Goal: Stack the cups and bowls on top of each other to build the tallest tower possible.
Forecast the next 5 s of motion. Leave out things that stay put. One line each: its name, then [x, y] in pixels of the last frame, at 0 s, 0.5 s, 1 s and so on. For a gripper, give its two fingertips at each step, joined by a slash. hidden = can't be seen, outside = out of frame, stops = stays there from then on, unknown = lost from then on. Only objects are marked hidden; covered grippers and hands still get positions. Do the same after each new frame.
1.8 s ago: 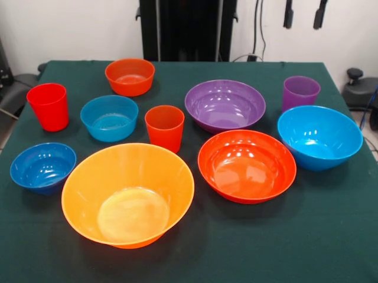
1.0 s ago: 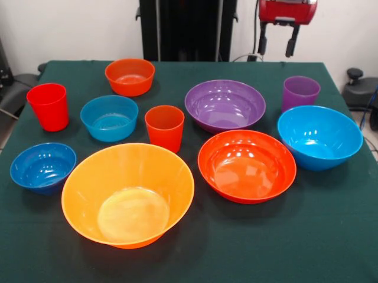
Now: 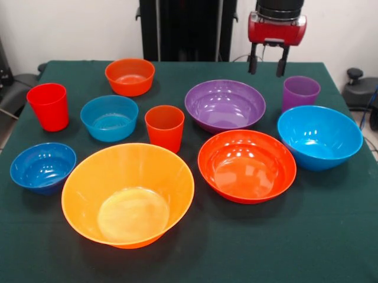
gripper: [281, 76]/[260, 74] [271, 69]/[249, 68] [244, 56]/[223, 55] [241, 58]/[221, 57] [235, 68]/[216, 68] [228, 69]/[210, 69] [228, 70]/[210, 70] [228, 70]/[210, 69] [225, 63]/[206, 62] [221, 64]/[201, 63] [224, 84]/[204, 83]

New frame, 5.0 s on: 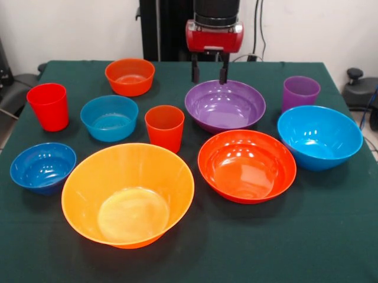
gripper: [224, 84]/[204, 83] [219, 94]/[199, 93] [210, 102]/[190, 100] [199, 112]/[178, 110] [196, 119]/[175, 116] [197, 119]/[177, 117] [201, 121]/[181, 119] [203, 124]/[183, 122] [199, 128]/[179, 126] [194, 122]/[174, 119] [194, 118]/[174, 116]

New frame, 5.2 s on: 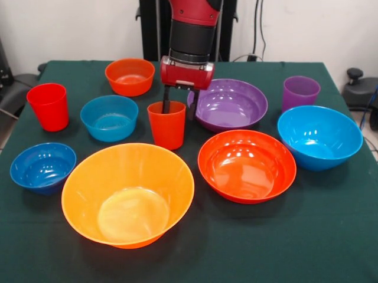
orange plastic cup: [167, 124] [164, 123] [165, 124] [170, 127] [169, 128] [167, 126] [172, 118] [173, 102] [167, 78] [156, 62] [147, 57]
gripper: [193, 119]/[174, 117] [188, 123]/[169, 120] [189, 125]/[170, 122] [196, 126]/[176, 124] [199, 125]/[179, 123] [190, 123]/[190, 123] [195, 121]/[195, 121] [196, 103]/[196, 103] [190, 76]/[190, 76] [175, 58]/[175, 58] [170, 57]/[170, 57]

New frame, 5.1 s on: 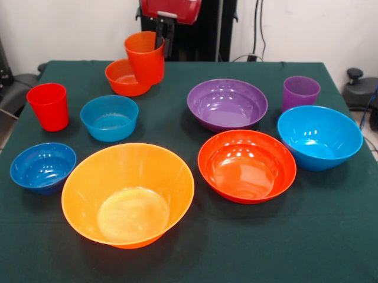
orange plastic cup: [145, 57] [138, 61] [126, 64] [123, 67] [119, 73] [117, 78] [120, 82] [120, 85] [110, 85] [102, 85] [107, 91]
small translucent teal bowl: [109, 118] [109, 118] [109, 118] [109, 118] [109, 118] [109, 118] [109, 118] [110, 118] [116, 114] [119, 109] [121, 109]
gripper: [166, 57]/[166, 57] [158, 62]/[158, 62] [145, 66]/[145, 66] [144, 68]/[144, 68] [140, 73]/[140, 73] [138, 79]/[138, 79] [142, 83]/[142, 83] [142, 86]/[142, 86] [131, 85]/[131, 85] [121, 85]/[121, 85] [128, 92]/[128, 92]

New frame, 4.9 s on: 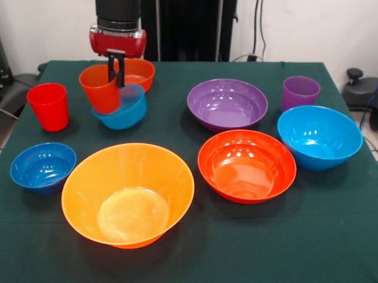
orange plastic cup: [101, 88] [120, 98] [134, 100] [140, 98] [128, 94] [121, 97] [120, 98] [118, 99] [117, 99] [118, 99] [121, 100]
small translucent teal bowl: [120, 107] [125, 113] [129, 119] [133, 120] [133, 120] [131, 117] stops
gripper: [122, 89]/[122, 89] [143, 97]/[143, 97] [159, 98]/[159, 98] [165, 95]/[165, 95] [152, 92]/[152, 92] [142, 96]/[142, 96] [142, 97]/[142, 97] [139, 98]/[139, 98] [139, 98]/[139, 98] [140, 98]/[140, 98] [143, 98]/[143, 98]

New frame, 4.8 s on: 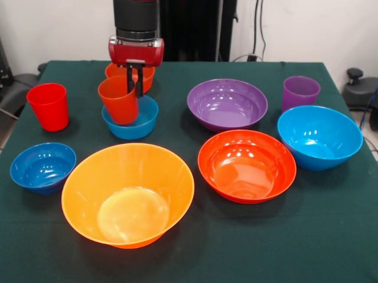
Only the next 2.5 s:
orange plastic cup: [119, 100] [124, 101] [127, 104] stops
gripper: [141, 98]/[141, 98] [147, 99]/[146, 99] [156, 98]/[136, 98] [153, 97]/[133, 96] [152, 92]/[132, 91] [152, 86]/[132, 84]

